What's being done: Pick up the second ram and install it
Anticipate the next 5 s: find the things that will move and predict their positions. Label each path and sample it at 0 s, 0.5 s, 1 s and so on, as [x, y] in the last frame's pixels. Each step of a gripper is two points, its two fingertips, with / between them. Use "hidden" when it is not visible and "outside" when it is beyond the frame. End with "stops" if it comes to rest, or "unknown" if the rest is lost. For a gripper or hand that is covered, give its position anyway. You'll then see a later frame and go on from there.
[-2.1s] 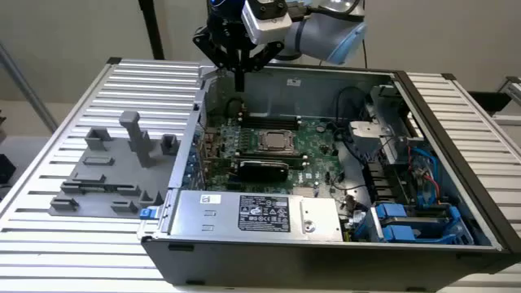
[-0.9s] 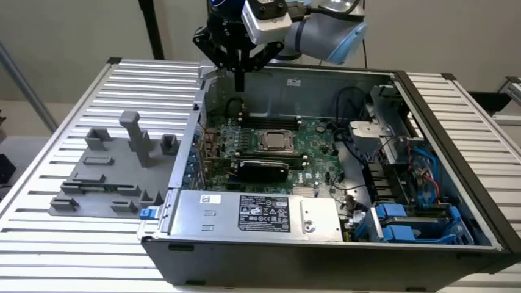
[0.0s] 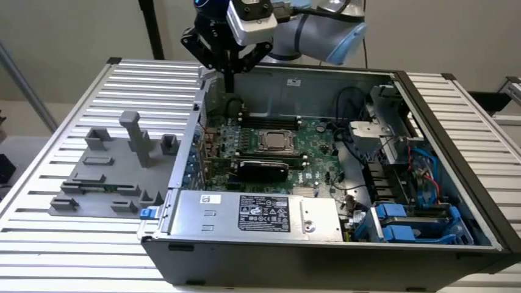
gripper: [232, 90]/[232, 90] [218, 91]/[218, 91] [204, 93]/[204, 93] [189, 95]/[189, 95] [173, 97]/[173, 97] [158, 98]/[158, 98] [144, 101]/[144, 101] [130, 104]/[130, 104] [116, 107]/[116, 107] [103, 110]/[103, 110] [91, 114]/[91, 114]

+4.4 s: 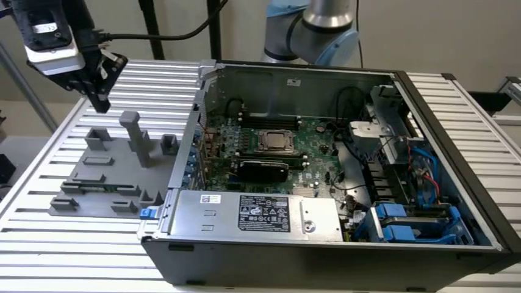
gripper: [106, 109]/[106, 109] [93, 113]/[93, 113] [81, 116]/[81, 116] [73, 119]/[73, 119] stops

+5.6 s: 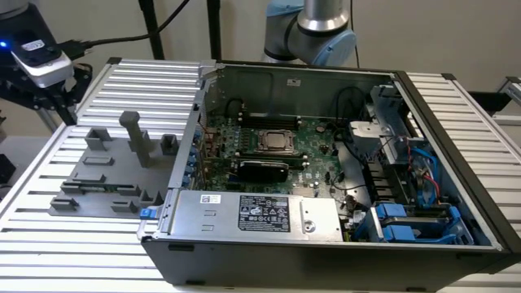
gripper: [73, 122]/[73, 122] [73, 123]/[73, 123] [73, 124]/[73, 124] [73, 126]/[73, 126] [73, 127]/[73, 127] [73, 128]/[73, 128] [73, 129]/[73, 129] [74, 130]/[74, 130] stops

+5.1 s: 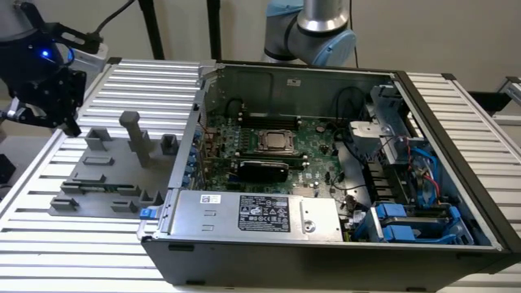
gripper: [74, 134]/[74, 134] [74, 135]/[74, 135] [75, 137]/[75, 137] [77, 140]/[77, 140] [81, 144]/[81, 144] [83, 149]/[83, 149] [85, 153]/[85, 153] [95, 136]/[74, 172] [97, 140]/[76, 176] [98, 143]/[78, 179] [99, 146]/[80, 182]

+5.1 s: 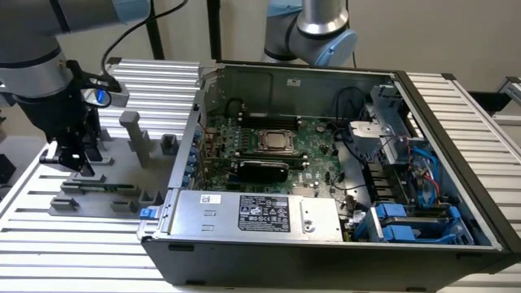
gripper: [99, 147]/[80, 183] [101, 150]/[82, 187] [103, 154]/[85, 190] [105, 157]/[87, 193] [106, 160]/[89, 196] [107, 161]/[89, 198] [107, 162]/[89, 199] stops

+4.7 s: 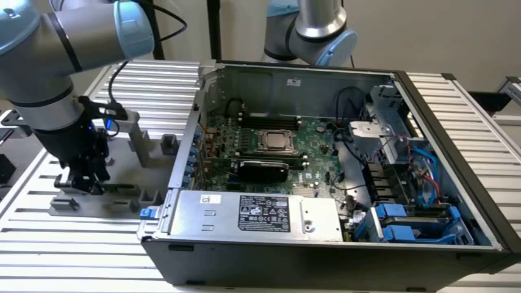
gripper: [107, 166]/[90, 202] [107, 166]/[90, 203] [107, 167]/[90, 203] [108, 167]/[91, 203] [104, 183]/[100, 191] [103, 188]/[103, 188] stops

